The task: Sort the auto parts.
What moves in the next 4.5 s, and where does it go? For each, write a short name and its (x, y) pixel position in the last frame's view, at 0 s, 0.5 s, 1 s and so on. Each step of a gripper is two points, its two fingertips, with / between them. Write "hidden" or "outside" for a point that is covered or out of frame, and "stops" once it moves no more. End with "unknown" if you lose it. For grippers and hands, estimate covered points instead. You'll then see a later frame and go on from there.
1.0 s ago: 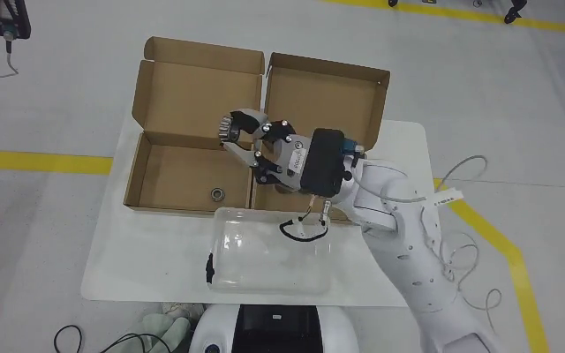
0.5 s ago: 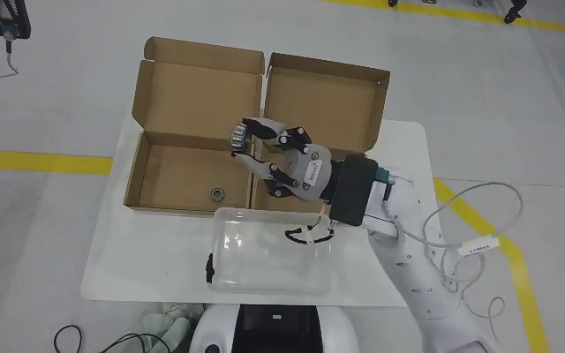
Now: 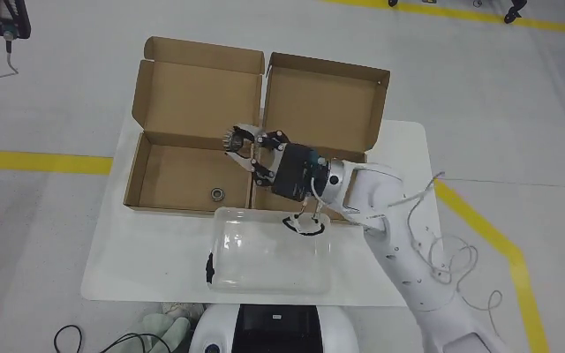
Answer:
tapered roller bearing: (233, 140) hidden hidden (226, 186) stops
robot's right gripper: (227, 152)/(230, 144) (227, 173)/(228, 168) (222, 183)/(223, 178) (219, 189)/(228, 163) (206, 176)/(223, 127) (234, 164)/(256, 113) (279, 173)/(311, 121) (332, 184)/(376, 141) (366, 199)/(417, 158) (371, 201)/(424, 161)

